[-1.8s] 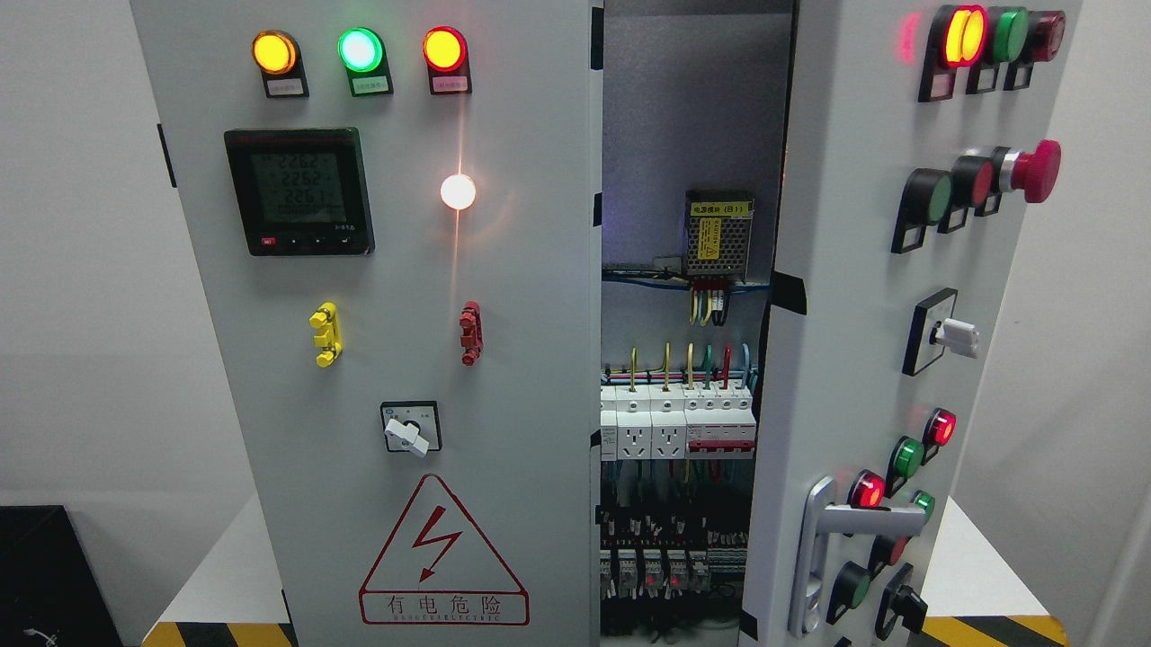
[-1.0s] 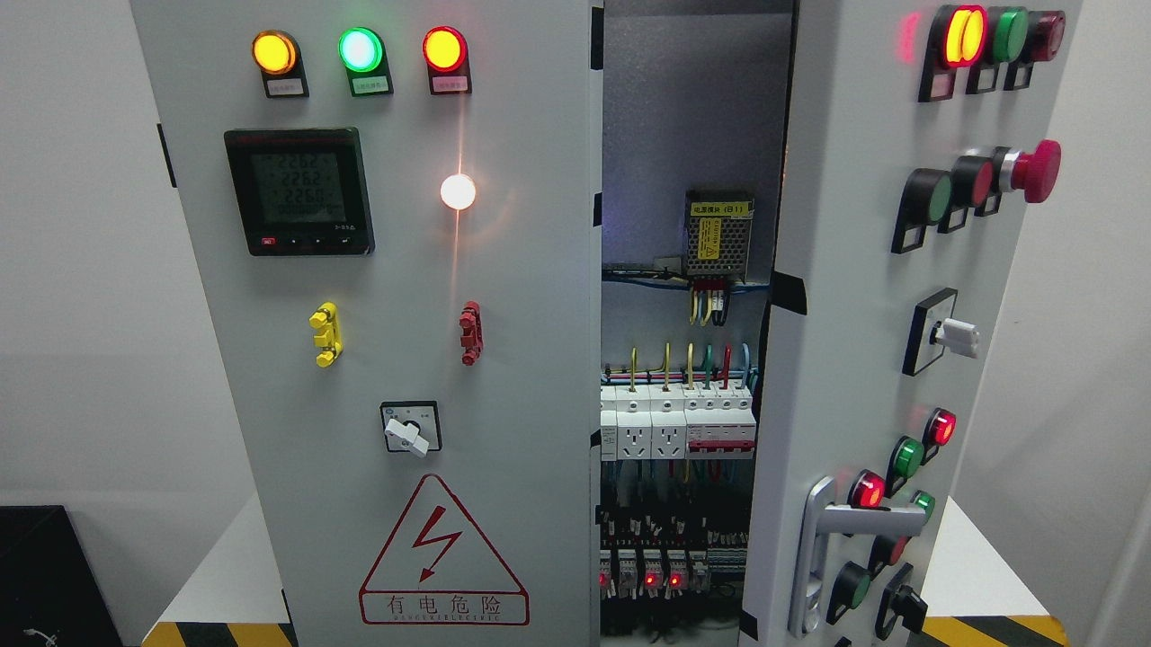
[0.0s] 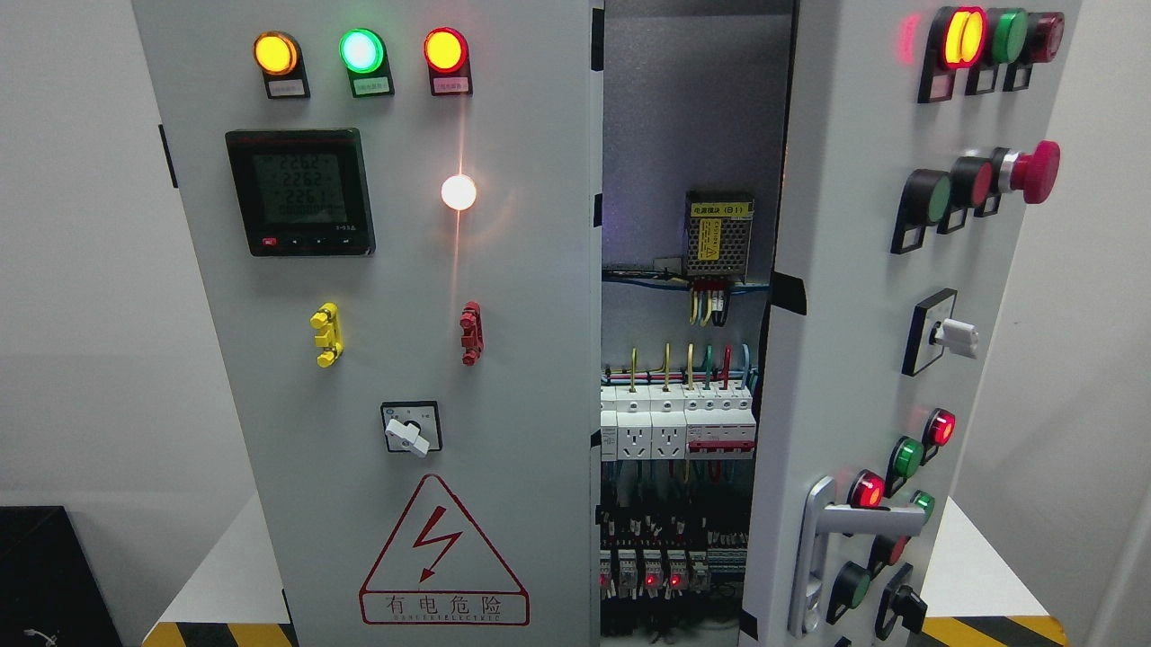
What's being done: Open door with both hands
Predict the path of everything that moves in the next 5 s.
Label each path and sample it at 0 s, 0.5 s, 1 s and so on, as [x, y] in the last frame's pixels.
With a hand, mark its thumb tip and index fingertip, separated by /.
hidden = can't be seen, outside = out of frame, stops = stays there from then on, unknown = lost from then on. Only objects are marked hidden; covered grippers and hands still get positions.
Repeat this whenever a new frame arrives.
left robot hand: outside outside outside outside outside outside [476, 481]/[600, 464] [497, 367]/[636, 385] [533, 290]/[691, 332] [581, 239]/[748, 291] [623, 220]/[786, 278]

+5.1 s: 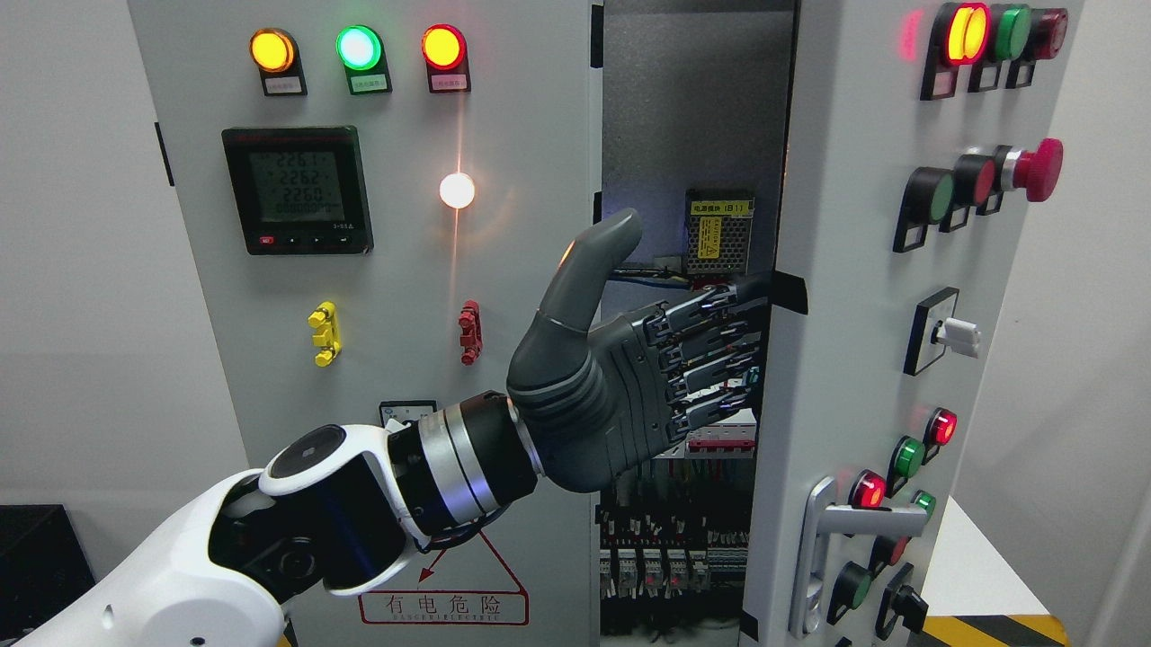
grey cabinet door with handle and push buttons: [903, 323] [905, 323] [917, 323] [947, 324] [993, 328] [1043, 331] [1054, 331] [1064, 331] [1070, 331] stops
left robot hand: [631, 217]/[793, 277] [667, 223]/[822, 286] [696, 227]/[850, 292] [741, 242]/[903, 315] [818, 276]/[981, 351] [906, 298]/[1068, 379] [1008, 318]/[1102, 408] [1109, 337]/[1137, 437] [1149, 336]/[1149, 440] stops

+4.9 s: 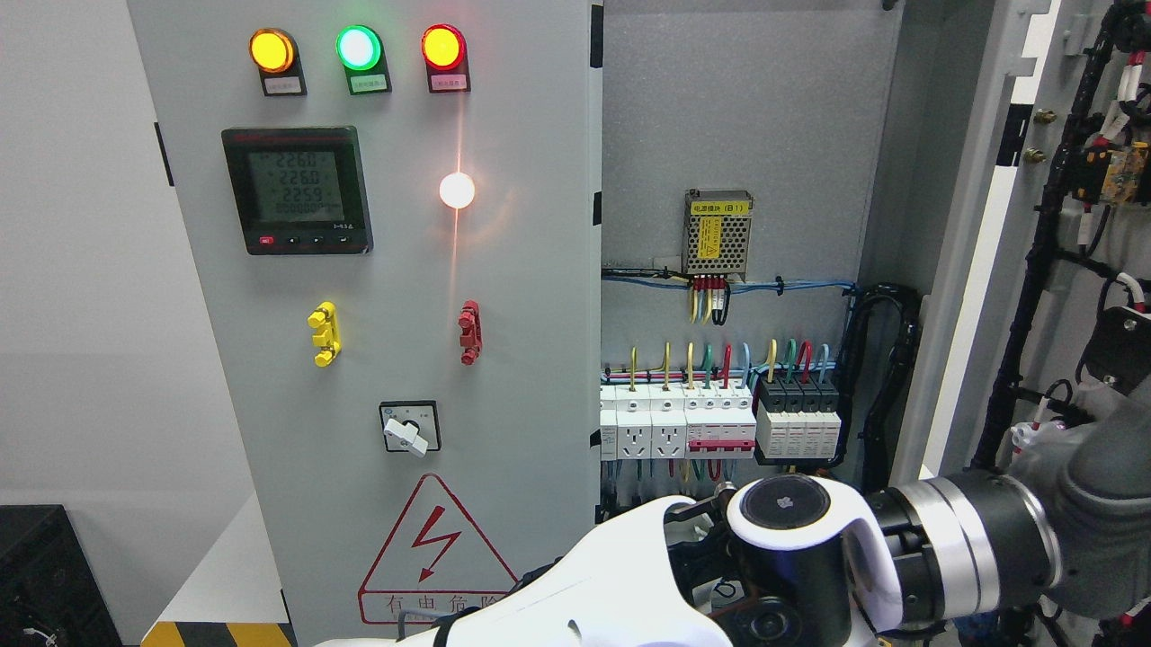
left robot hand: [1149, 329]/[1149, 433] [1149, 331]/[1149, 432] [1149, 332]/[1149, 432] [990, 345]/[1117, 423] [761, 418]/[904, 479] [591, 593]/[726, 615] outside outside outside outside outside

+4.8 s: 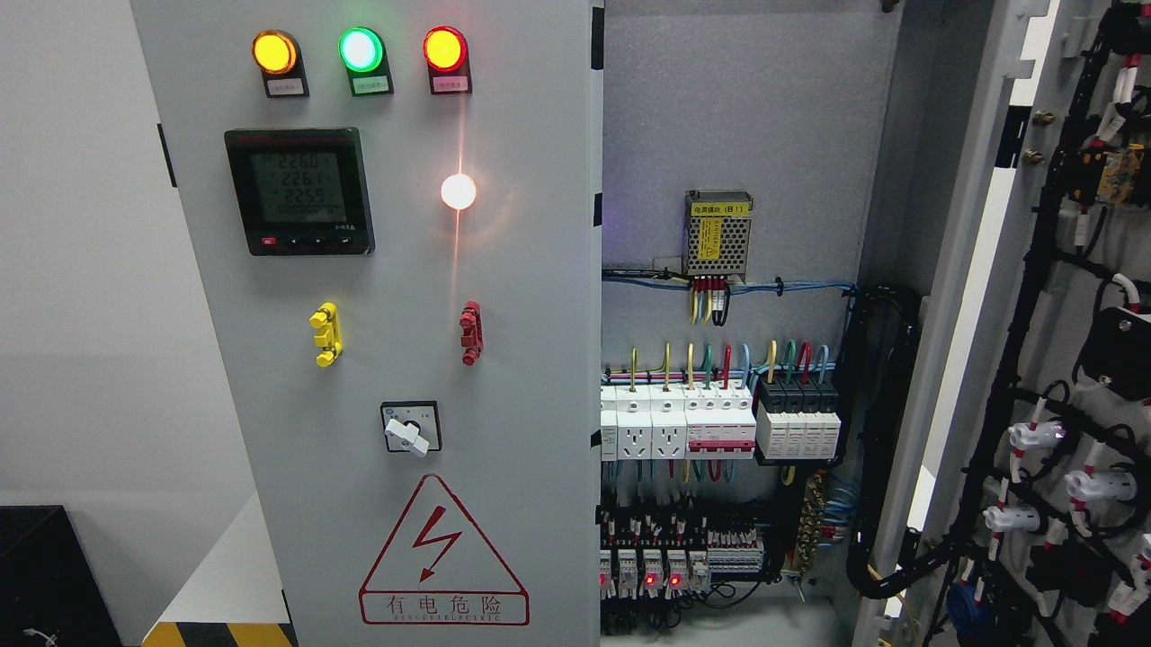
robot's right hand: outside outside outside outside outside outside outside outside outside outside [789, 585]

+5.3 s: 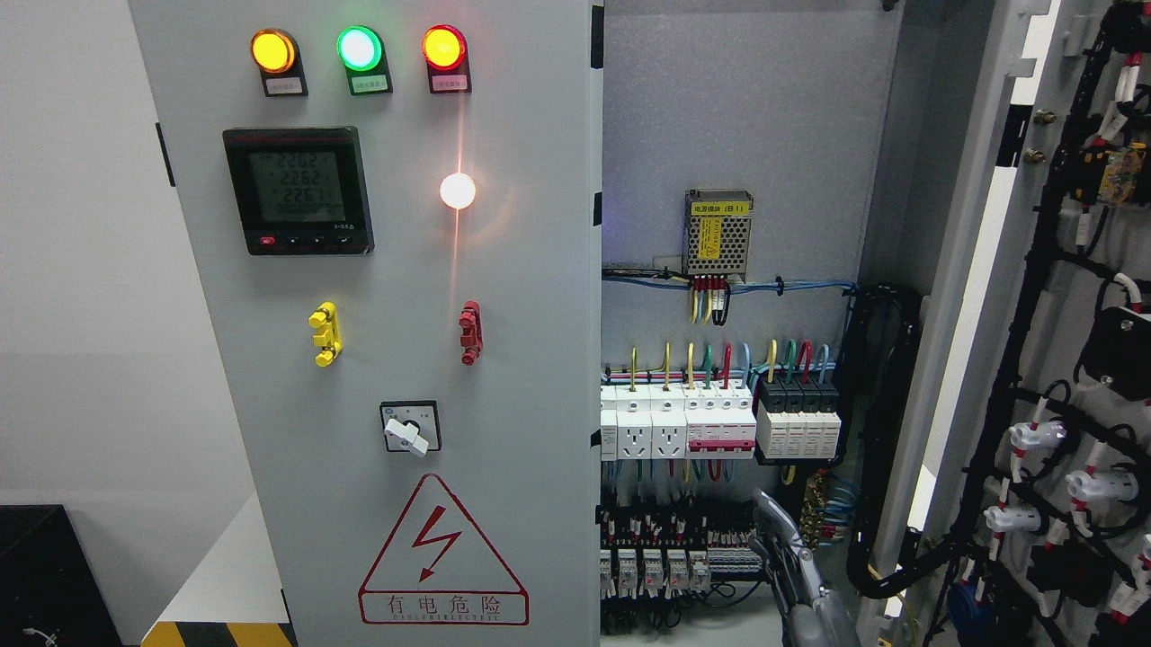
right robot hand: [798, 609]/[755, 492] [756, 521]/[714, 437] [719, 449]/[678, 393] [701, 408]/[659, 366] [692, 377]/[650, 343] [688, 361]/[647, 333] [683, 357]/[636, 333] [673, 356]/[618, 335] [669, 352]/[614, 333] stops

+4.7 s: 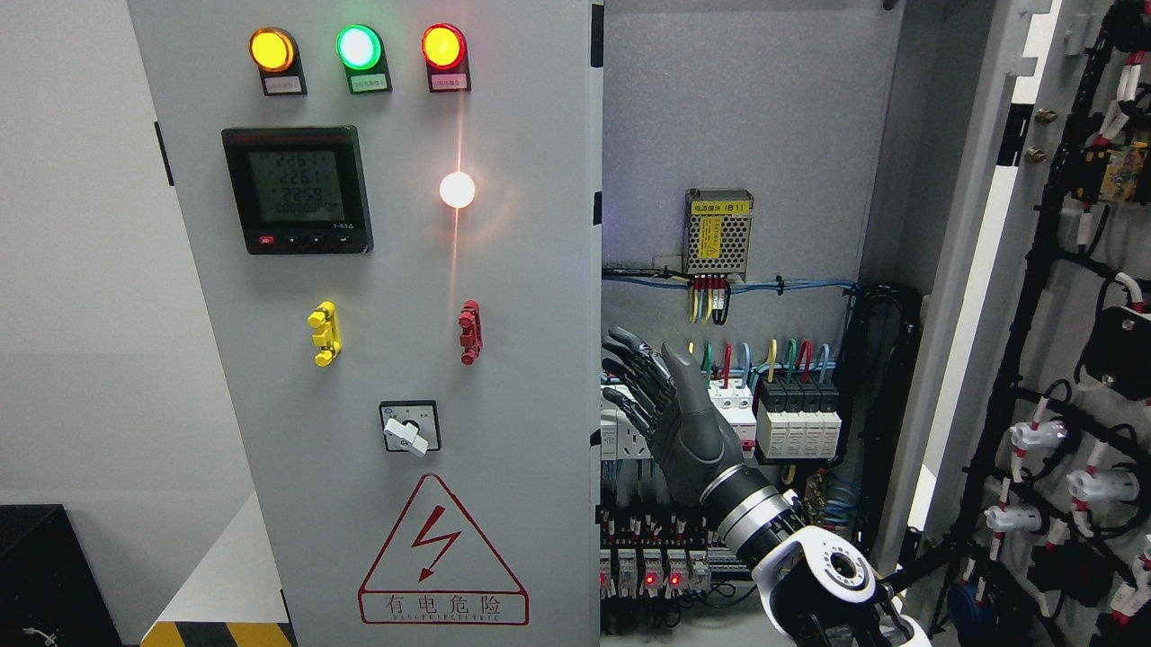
right robot hand: [667, 347]/[610, 329] [667, 345]/[607, 328] [667, 344]/[604, 327] [664, 344]/[599, 328] [656, 347]/[589, 331] [653, 344]/[586, 330] [653, 342]/[584, 329] [653, 341]/[584, 328] [653, 339]/[584, 327] [646, 339]/[579, 332] [624, 354]/[558, 350]

